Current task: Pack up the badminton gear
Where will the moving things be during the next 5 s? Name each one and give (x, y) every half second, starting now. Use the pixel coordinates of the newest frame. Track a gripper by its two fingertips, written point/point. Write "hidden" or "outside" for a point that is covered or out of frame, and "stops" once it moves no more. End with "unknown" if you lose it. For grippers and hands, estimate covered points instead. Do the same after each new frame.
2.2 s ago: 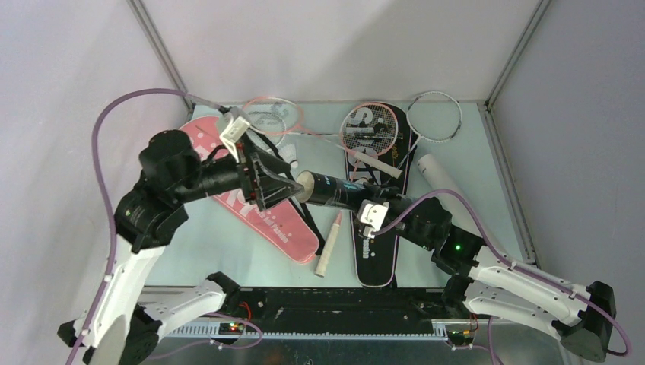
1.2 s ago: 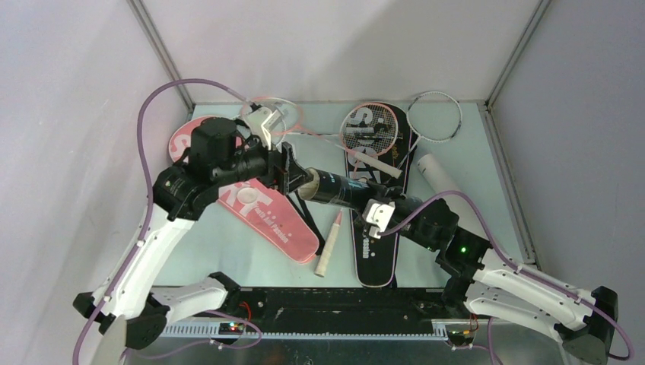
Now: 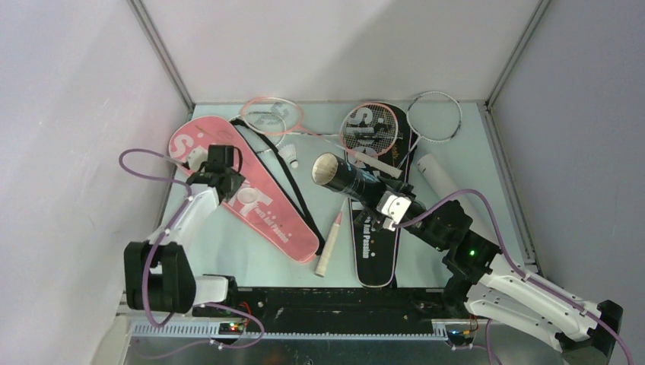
black shuttlecock tube: (365, 188) (365, 188) (365, 188) (365, 191) (361, 192) (355, 192) (351, 190) (349, 190) (349, 192) (346, 194) (339, 195)
white tube lid: (247, 196) (247, 196) (247, 194) (250, 176) (266, 144) (287, 152) (300, 165) (303, 174) (303, 175) (302, 178) (294, 181)
robot's left gripper: (229, 191)/(236, 182) (235, 200)/(240, 193) (237, 199)/(237, 199) (239, 184)/(239, 184) (258, 141)/(258, 141) (283, 143)/(283, 143) (294, 165)/(294, 165) (298, 172)/(298, 172) (299, 172)/(299, 172) (298, 172)/(298, 172) (294, 178)/(300, 178)
robot's right gripper: (363, 200)/(375, 178) (363, 200)/(375, 178) (363, 200)/(376, 178) (362, 203)/(374, 181) (361, 204)/(373, 183) (358, 207)/(368, 186) (355, 204)/(366, 184) (354, 204)/(365, 183) (354, 206)/(365, 185) (352, 208)/(362, 188) (346, 210)/(355, 189)

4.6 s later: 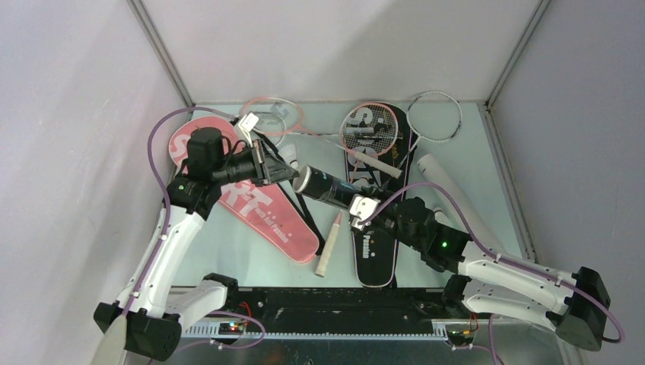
black shuttlecock tube: (345, 195) (337, 196) (338, 196) (340, 197) (340, 197) (341, 200) (342, 206) (341, 209) (342, 199) (338, 176) (318, 182)
white tube lid: (301, 179) (291, 181) (294, 181) (296, 182) (296, 181) (296, 177) (297, 170) (298, 169) (304, 159) (315, 113) (290, 114)
robot's left gripper: (298, 173)/(298, 173) (292, 181)/(298, 181) (282, 177)/(290, 178) (284, 177)/(291, 178) (295, 180)/(302, 181) (297, 171)/(303, 172) (300, 163)/(304, 165) (303, 162)/(307, 164) (303, 155)/(311, 159) (236, 120)/(261, 124) (262, 156)/(289, 156)
robot's right gripper: (351, 210)/(360, 189) (345, 210)/(354, 189) (346, 209)/(355, 188) (347, 211)/(356, 190) (349, 213)/(357, 192) (343, 215)/(352, 194) (333, 218)/(343, 197) (331, 221)/(341, 200) (337, 214)/(347, 193) (331, 186)/(344, 172) (299, 187)/(310, 175)

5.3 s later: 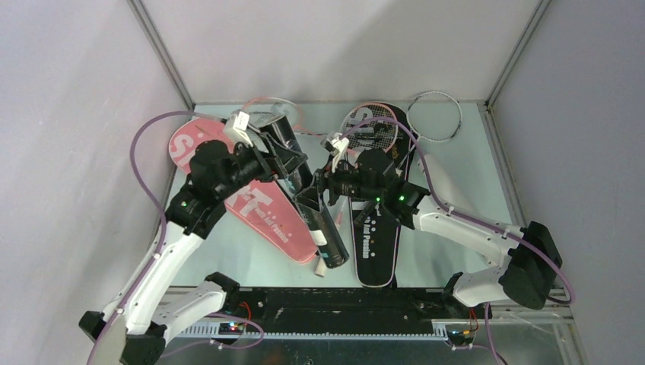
black shuttlecock tube: (304, 189) (276, 182) (225, 222) (219, 238) (218, 243) stops
white tube lid: (271, 119) (229, 126) hidden hidden hidden hidden hidden hidden hidden hidden hidden
white shuttlecock tube: (460, 207) (460, 207) (460, 207) (460, 207) (460, 207) (460, 207) (460, 207) (459, 204) (450, 186) (417, 171) (384, 173)
clear tube lid: (425, 159) (425, 159) (425, 159) (425, 159) hidden hidden hidden hidden hidden (379, 133) (339, 157)
robot's left gripper: (286, 157)/(305, 154) (251, 159)/(263, 147) (190, 206)/(203, 189) (182, 228)/(197, 212) (178, 220)/(197, 197) (222, 173)/(247, 160) (238, 190)/(263, 183) (238, 187)/(264, 181) (241, 185)/(266, 179) (262, 156)/(282, 155) (299, 151)/(311, 157)
robot's right gripper: (294, 197)/(305, 183) (302, 195)/(316, 177) (324, 195)/(340, 179) (334, 193)/(350, 179) (356, 185)/(379, 177) (406, 169)/(432, 155) (429, 190)/(450, 178) (437, 192)/(455, 183) (437, 169)/(453, 160) (384, 160)/(399, 145) (366, 179)/(376, 160)

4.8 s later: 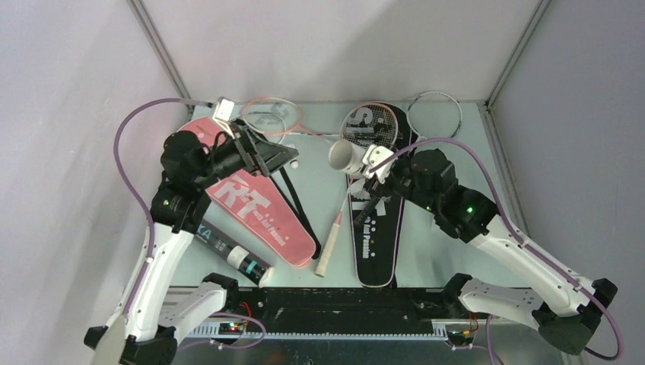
white shuttlecock tube: (385, 172) (381, 174) (380, 178) (382, 180) (394, 176) (412, 168) (419, 166) (430, 165) (446, 162) (481, 141) (492, 139)
clear tube lid: (341, 154) (336, 162) (335, 166) (332, 169) (327, 168) (317, 165) (317, 183) (317, 193) stops
robot's left gripper: (284, 146)/(297, 150) (314, 156)/(324, 158) (324, 160)/(328, 161) (326, 165)/(326, 165) (321, 163)/(321, 163) (307, 165)/(307, 165) (307, 186)/(307, 186) (305, 189)/(314, 187) (355, 179)/(368, 180) (403, 206)/(420, 215) (422, 210)/(440, 221)
robot's right gripper: (367, 177)/(378, 158) (366, 180)/(376, 160) (368, 183)/(377, 164) (370, 188)/(379, 168) (384, 183)/(395, 164) (402, 171)/(418, 155) (409, 167)/(427, 152) (414, 166)/(433, 152) (429, 158)/(452, 146) (462, 142)/(491, 134) (472, 140)/(501, 133)

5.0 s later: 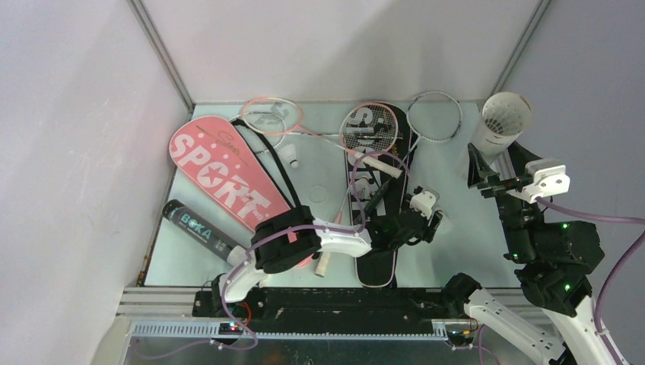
white shuttlecock tube: (492, 139) (489, 137) (492, 135) (493, 135) (477, 143) (435, 169) (405, 183) (393, 183) (386, 185) stops
white shuttlecock: (439, 220) (439, 220) (438, 219) (434, 218) (421, 209) (378, 174) (320, 170) (327, 204) (337, 206) (343, 202) (347, 198)
robot's left gripper: (421, 210)/(439, 222) (424, 211)/(442, 223) (424, 211)/(438, 221) (421, 213)/(432, 226) (415, 216)/(415, 216) (367, 171)/(367, 171) (303, 170)/(303, 170) (314, 206)/(314, 206) (328, 204)/(328, 204) (326, 192)/(337, 201) (328, 184)/(346, 196)
robot's right gripper: (472, 140)/(501, 133) (470, 139)/(500, 132) (473, 135)/(504, 128) (472, 137)/(503, 130) (463, 143)/(491, 136) (417, 178)/(437, 164) (392, 192)/(405, 175) (379, 193)/(388, 175) (373, 196)/(381, 178) stops

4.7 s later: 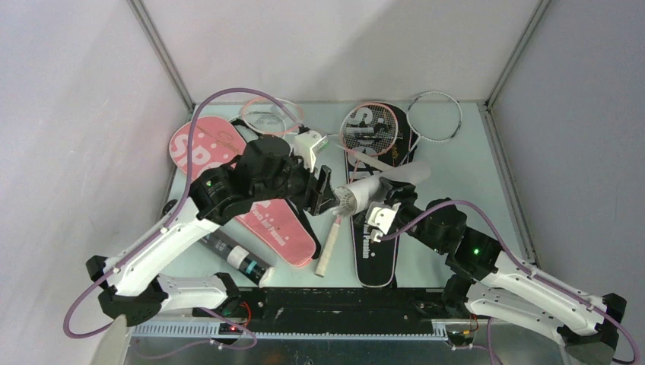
white shuttlecock tube: (382, 187) (382, 186) (387, 182) (404, 180) (420, 179) (426, 179) (429, 180) (425, 184) (411, 193) (400, 199) (398, 199)
white shuttlecock: (345, 202) (349, 195) (358, 183) (377, 172) (397, 164) (405, 163) (409, 165) (404, 170) (386, 181) (374, 189) hidden
white shuttlecock: hidden hidden hidden hidden (358, 188) (359, 186) (362, 183) (362, 175) (352, 170) (348, 169) (357, 179)
robot's left gripper: (323, 188)/(339, 200) (329, 181)/(348, 194) (303, 159)/(326, 170) (290, 165)/(308, 164) (340, 180)/(355, 187) (349, 183)/(363, 191) (359, 180)/(359, 180) (354, 163)/(354, 163) (323, 150)/(323, 150) (341, 170)/(341, 170) (352, 178)/(352, 178)
robot's right gripper: (371, 198)/(379, 179) (369, 196)/(378, 177) (378, 189)/(391, 171) (397, 180)/(415, 165) (403, 178)/(422, 163) (414, 176)/(434, 163) (413, 176)/(434, 163) (407, 185)/(425, 171) (393, 202)/(407, 185) (389, 205)/(402, 188) (388, 206)/(400, 188)

